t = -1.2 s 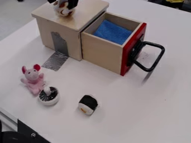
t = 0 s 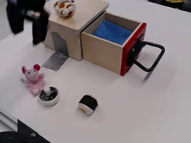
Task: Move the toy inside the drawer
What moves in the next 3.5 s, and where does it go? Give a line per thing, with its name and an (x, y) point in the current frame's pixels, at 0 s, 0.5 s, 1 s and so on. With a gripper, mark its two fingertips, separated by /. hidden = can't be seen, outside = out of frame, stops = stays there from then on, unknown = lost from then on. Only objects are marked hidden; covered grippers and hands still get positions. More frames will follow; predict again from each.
pink plush mouse: (33, 79) (32, 79) (30, 77) (33, 74) (58, 53) (83, 33) (107, 13) (118, 30)
black robot gripper: (17, 33)/(37, 44) (13, 69)/(33, 79) (17, 73)/(36, 80) (22, 72)/(39, 78) (48, 52)/(64, 58) (74, 32)/(88, 37) (100, 12)/(112, 17) (105, 10)/(124, 17)

